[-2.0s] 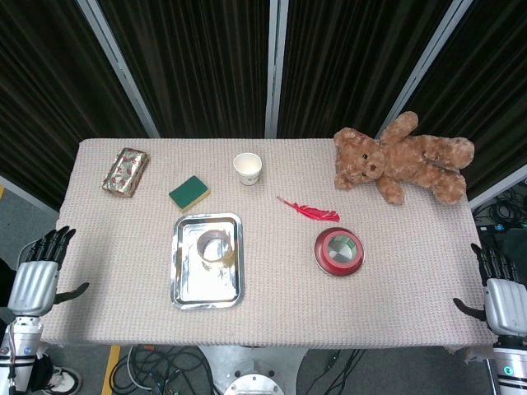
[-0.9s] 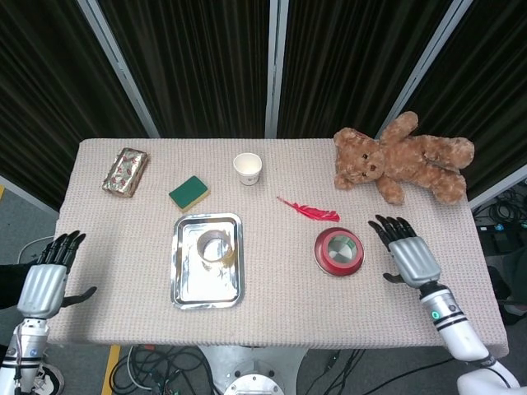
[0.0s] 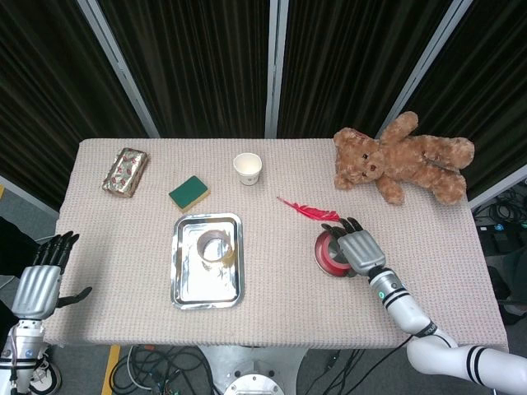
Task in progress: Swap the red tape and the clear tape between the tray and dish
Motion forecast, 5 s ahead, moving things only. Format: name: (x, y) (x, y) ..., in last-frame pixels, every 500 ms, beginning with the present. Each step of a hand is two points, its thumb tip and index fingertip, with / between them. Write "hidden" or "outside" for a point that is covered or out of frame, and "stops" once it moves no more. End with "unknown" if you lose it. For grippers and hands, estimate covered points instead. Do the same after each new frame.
red tape roll: (340, 250) (335, 244) (298, 261) (276, 273) stops
clear yellowish tape roll: (215, 248) (215, 248) (215, 248) (215, 248) (215, 248) (215, 248) (215, 248) (215, 248) (216, 248) (219, 248) (244, 228)
left robot hand: (91, 288)/(78, 235) (91, 289)/(80, 235) (91, 290)/(77, 236) (87, 290)/(72, 237) (88, 290)/(75, 236) (121, 279)/(122, 224) (168, 273)/(187, 223) (189, 269)/(218, 224) (201, 267)/(227, 229) (206, 263)/(231, 229) (231, 244)/(257, 209)
right robot hand: (345, 274)/(322, 225) (342, 263)/(320, 216) (309, 281)/(276, 235) (288, 290)/(251, 250) (290, 290)/(253, 249) (344, 266)/(323, 214) (418, 261)/(424, 202) (437, 262)/(448, 202) (442, 263)/(455, 204) (445, 263)/(459, 205) (455, 264)/(475, 206)

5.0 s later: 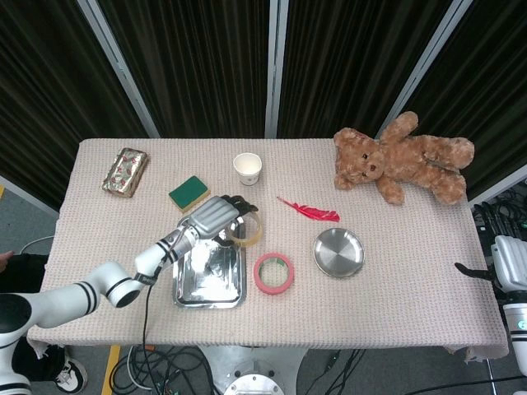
red tape roll: (273, 273) (273, 273) (273, 273) (273, 273) (273, 273) (273, 273) (272, 272) (268, 268) (229, 255) (208, 244) (207, 244)
clear yellowish tape roll: (244, 228) (268, 220) stops
left robot hand: (231, 244)/(257, 209) (256, 235)/(280, 202) (243, 244)/(271, 205) (241, 270)/(275, 232) (249, 287)/(291, 258) (260, 288)/(300, 268) (265, 286)/(296, 271) (260, 282)/(290, 267) (221, 270)/(248, 249) (195, 264)/(229, 231) (152, 258)/(170, 213)
right robot hand: (455, 264)/(475, 206) (464, 267)/(488, 207) (466, 264)/(490, 206) (470, 263)/(497, 208) (472, 264)/(501, 210) (472, 264)/(499, 210) (472, 265)/(499, 210) (472, 264)/(498, 210) (465, 264)/(489, 208) (457, 263)/(478, 206) (419, 254)/(422, 195)

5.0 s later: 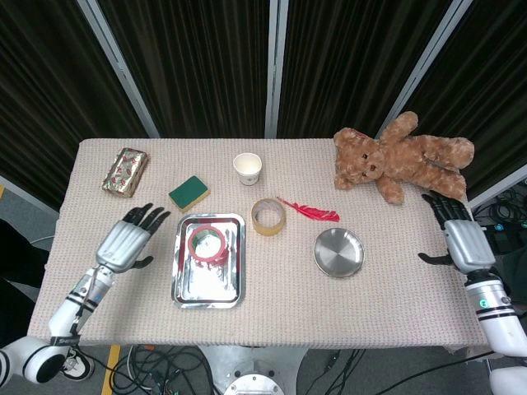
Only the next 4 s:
clear yellowish tape roll: (268, 216) (268, 216) (268, 216) (268, 217) (269, 217) (285, 217) (340, 238) (339, 249) (340, 249)
left robot hand: (152, 258)/(170, 213) (89, 285)/(85, 232) (81, 293)/(72, 240) (74, 296)/(63, 243) (72, 299)/(61, 246) (74, 298)/(62, 243) (84, 296)/(74, 243) (82, 295)/(72, 242) (82, 294)/(70, 239)
right robot hand: (419, 254)/(422, 195) (329, 246)/(305, 196) (293, 240)/(267, 194) (276, 237)/(250, 193) (274, 235)/(249, 194) (289, 235)/(269, 201) (344, 257)/(328, 220) (343, 267)/(325, 228) (352, 264)/(338, 212)

